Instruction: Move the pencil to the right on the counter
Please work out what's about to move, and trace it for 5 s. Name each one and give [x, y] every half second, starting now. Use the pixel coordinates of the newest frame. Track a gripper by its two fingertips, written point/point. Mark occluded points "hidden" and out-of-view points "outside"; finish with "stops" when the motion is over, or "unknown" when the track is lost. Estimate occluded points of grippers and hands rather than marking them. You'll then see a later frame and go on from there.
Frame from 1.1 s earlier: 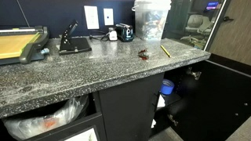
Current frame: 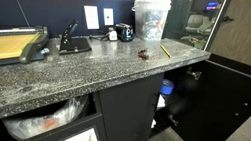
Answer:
yellow pencil: [166, 51] [166, 51] [166, 51] [166, 51] [166, 51] [165, 51] [164, 51] [165, 50] [177, 38] [184, 45] [185, 49]
gripper: outside [241, 20]/[220, 16] [201, 33]/[183, 31] [181, 47]/[164, 45] [172, 51]/[157, 50] [171, 53]/[158, 52] [167, 52]/[163, 52] [166, 52]/[165, 51] [179, 38]/[177, 38] [187, 50]/[185, 50] [188, 50]/[185, 50]

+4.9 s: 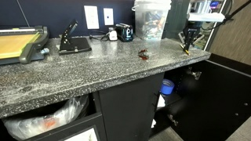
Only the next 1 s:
yellow pencil: [184, 49] [187, 50] [191, 50]
gripper: [187, 50]/[185, 50] [196, 48]/[185, 48] [201, 43]/[183, 42]

